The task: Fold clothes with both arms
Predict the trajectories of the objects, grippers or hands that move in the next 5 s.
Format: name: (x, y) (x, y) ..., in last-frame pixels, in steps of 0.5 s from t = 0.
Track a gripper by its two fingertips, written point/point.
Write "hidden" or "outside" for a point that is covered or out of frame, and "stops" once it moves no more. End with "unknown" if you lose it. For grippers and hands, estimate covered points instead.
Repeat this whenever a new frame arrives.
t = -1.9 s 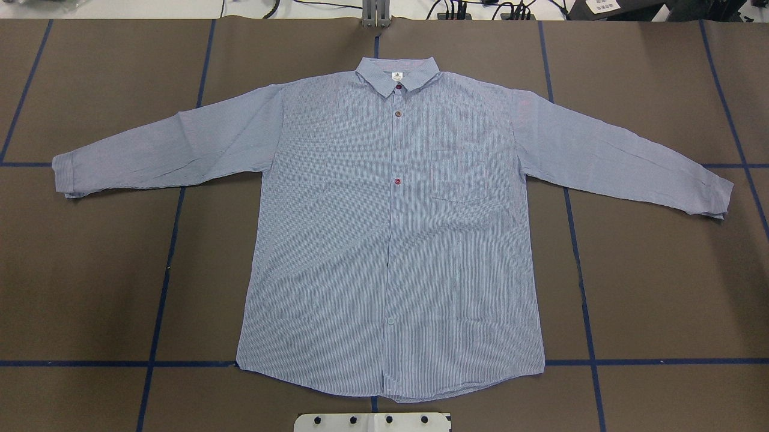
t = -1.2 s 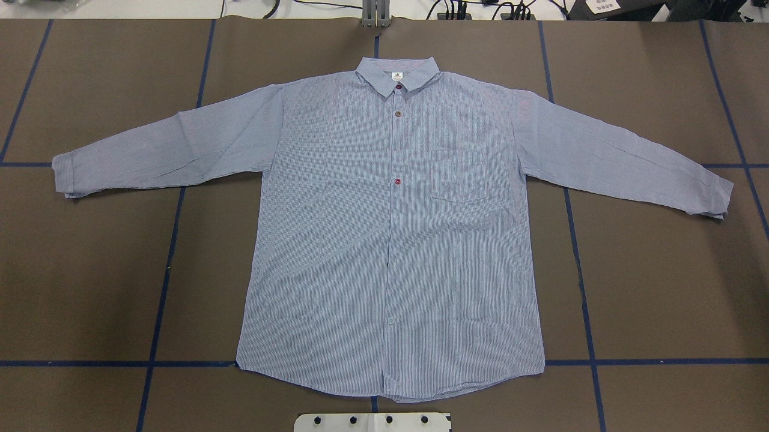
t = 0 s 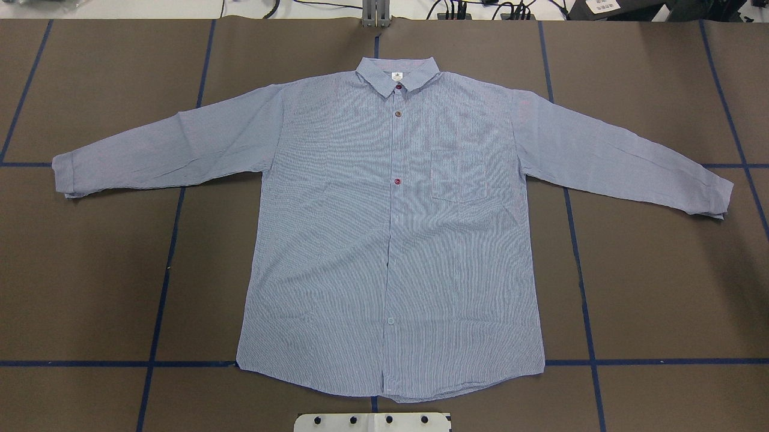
robot's right gripper: outside outside (764, 158)/outside (728, 174)/(766, 181) (715, 190)/(754, 196) (716, 200)/(751, 205) (716, 201)/(739, 204) (712, 205)/(733, 208) (714, 208)/(733, 210) (717, 209)/(733, 211) (726, 209)/(726, 209)

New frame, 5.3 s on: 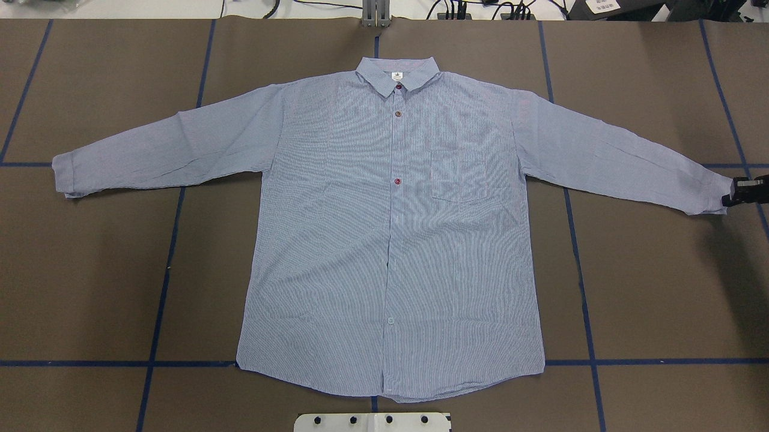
blue striped shirt: (392, 220) (393, 220) (385, 221) (376, 222) (373, 224) (370, 225) stops
robot's right gripper: (728, 201)/(728, 201) (721, 183)/(721, 183) (651, 135)/(651, 135) (533, 108)/(533, 108) (450, 82)/(450, 82) (401, 66)/(401, 66) (383, 67)/(383, 67) (357, 85)/(357, 85) (332, 98)/(332, 98) (334, 112)/(334, 112) (325, 129)/(325, 129)

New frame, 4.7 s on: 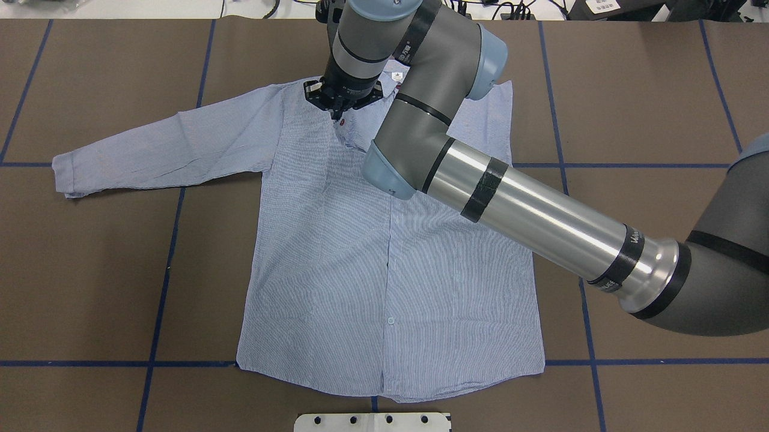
robot's left gripper: outside outside outside outside outside/(5, 127) (12, 166)/(57, 161) (25, 171)/(65, 166) (37, 167)/(65, 163) (41, 168)/(63, 164) stops
robot's right gripper: (335, 115)/(335, 115) (316, 135)/(316, 135) (287, 142)/(307, 139) (279, 137)/(327, 133) (370, 129)/(420, 127) (445, 135)/(499, 132) (459, 136)/(515, 133) (458, 137)/(514, 133) (458, 137)/(514, 134) (452, 136)/(506, 132) (451, 135)/(506, 132)

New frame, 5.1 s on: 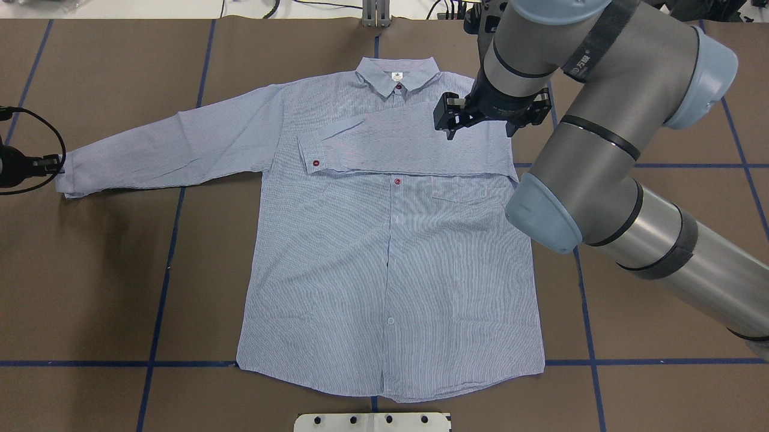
blue striped shirt: (365, 226) (365, 226) (365, 226) (365, 226) (365, 226) (367, 226) (370, 227) (379, 229) (388, 233) stops
robot's left gripper: (42, 171)/(59, 168) (43, 172)/(60, 169) (46, 174)/(62, 171) (48, 174)/(61, 172) (55, 173)/(56, 173) (63, 164)/(63, 164) (101, 138)/(102, 138) (201, 105)/(201, 104) (310, 82)/(310, 82) (387, 73)/(387, 73) (418, 74)/(418, 74)
robot's right gripper: (451, 135)/(506, 132) (452, 134)/(506, 131) (452, 134)/(507, 131) (454, 134)/(508, 131) (454, 135)/(509, 132) (460, 138)/(515, 135) (478, 148)/(533, 145) (516, 160)/(572, 158) (575, 169)/(631, 164) (614, 165)/(670, 159) (619, 164)/(676, 157)

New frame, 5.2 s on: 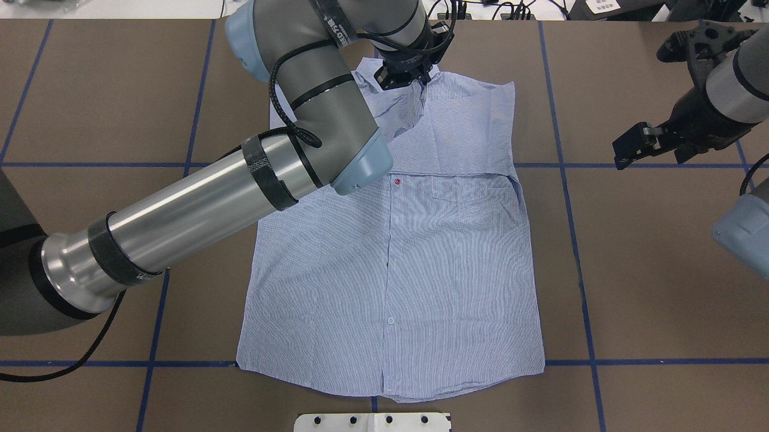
robot's left gripper: (426, 81)/(426, 81) (437, 108)/(437, 108) (441, 131)/(441, 131) (448, 169)/(448, 169) (453, 175)/(454, 175) (403, 190)/(438, 174) (329, 194)/(375, 180) (306, 190)/(354, 177) stops
robot's right gripper: (620, 164)/(676, 157) (620, 164)/(675, 157) (620, 165)/(675, 158) (617, 164)/(673, 156) (616, 163)/(672, 156) (608, 167)/(662, 161) (574, 218)/(622, 215) (558, 266)/(602, 264) (533, 304)/(579, 306) (518, 331)/(564, 333) (517, 337)/(562, 338)

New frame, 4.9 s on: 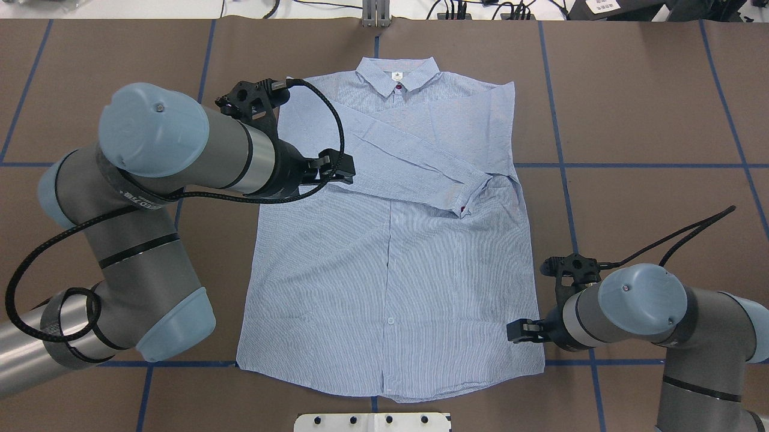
robot's left gripper: (300, 191)/(348, 177) (300, 191)/(348, 178) (300, 190)/(348, 177) (300, 190)/(348, 177) (299, 188)/(347, 175) (297, 187)/(346, 174) (277, 196)/(324, 184) (239, 232)/(285, 221) (234, 288)/(280, 282) (238, 313)/(280, 309) (239, 320)/(277, 318)
robot's right gripper: (517, 336)/(562, 338) (518, 338)/(560, 340) (525, 343)/(551, 344) (527, 344)/(550, 344) (531, 344)/(543, 344) (532, 344)/(536, 344) (531, 341)/(532, 341) (530, 335)/(530, 335) (527, 330)/(528, 330) stops

